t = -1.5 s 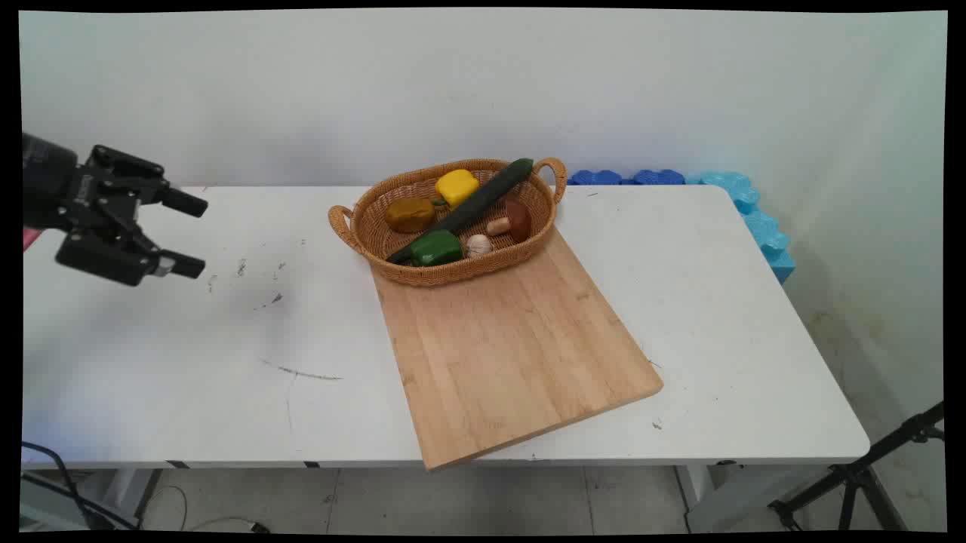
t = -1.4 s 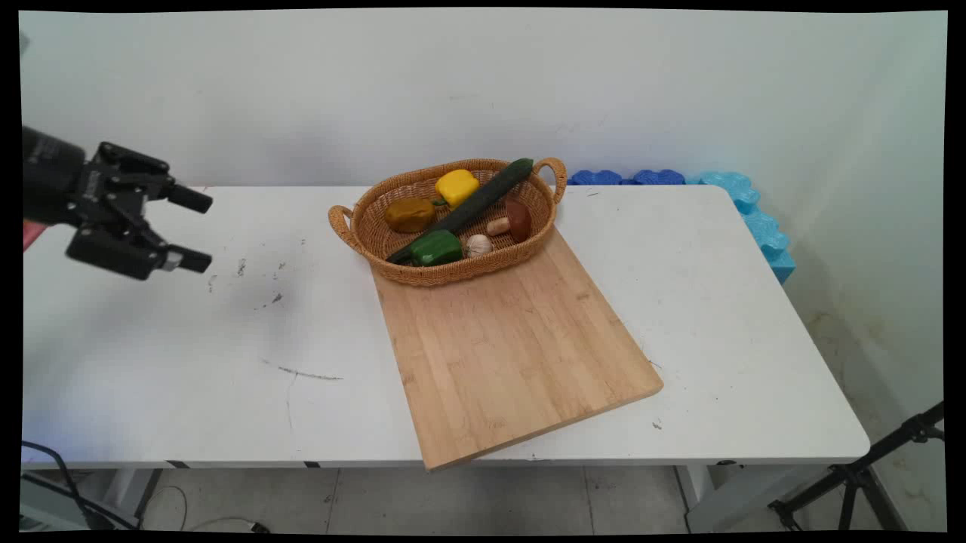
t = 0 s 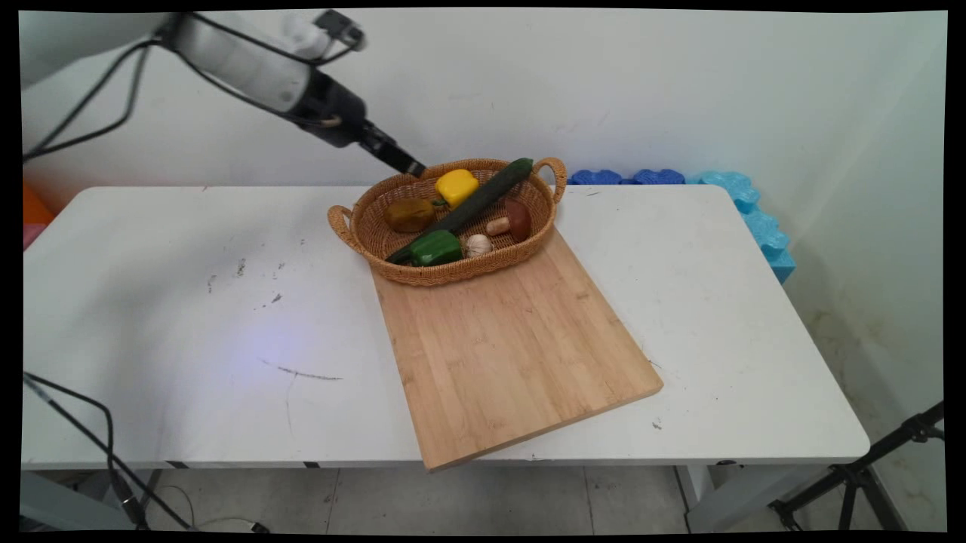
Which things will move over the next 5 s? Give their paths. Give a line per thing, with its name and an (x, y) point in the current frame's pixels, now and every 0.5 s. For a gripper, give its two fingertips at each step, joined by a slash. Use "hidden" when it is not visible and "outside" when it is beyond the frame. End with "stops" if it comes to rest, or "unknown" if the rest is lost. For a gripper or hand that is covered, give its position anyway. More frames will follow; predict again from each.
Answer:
long green cucumber: (465, 210) (465, 210) (465, 210) (465, 210) (465, 210) (470, 207) (474, 186) (473, 158) (467, 183) (472, 254) (486, 313)
black robot gripper: (417, 173)/(424, 169) (449, 188)/(454, 180) (462, 205)/(463, 194) (466, 215)/(460, 202) (466, 222)/(456, 208) (468, 216)/(461, 207) (472, 193)/(465, 184) (469, 167)/(463, 156) (460, 195)/(455, 183) (459, 268)/(453, 254) (471, 328)/(463, 313)

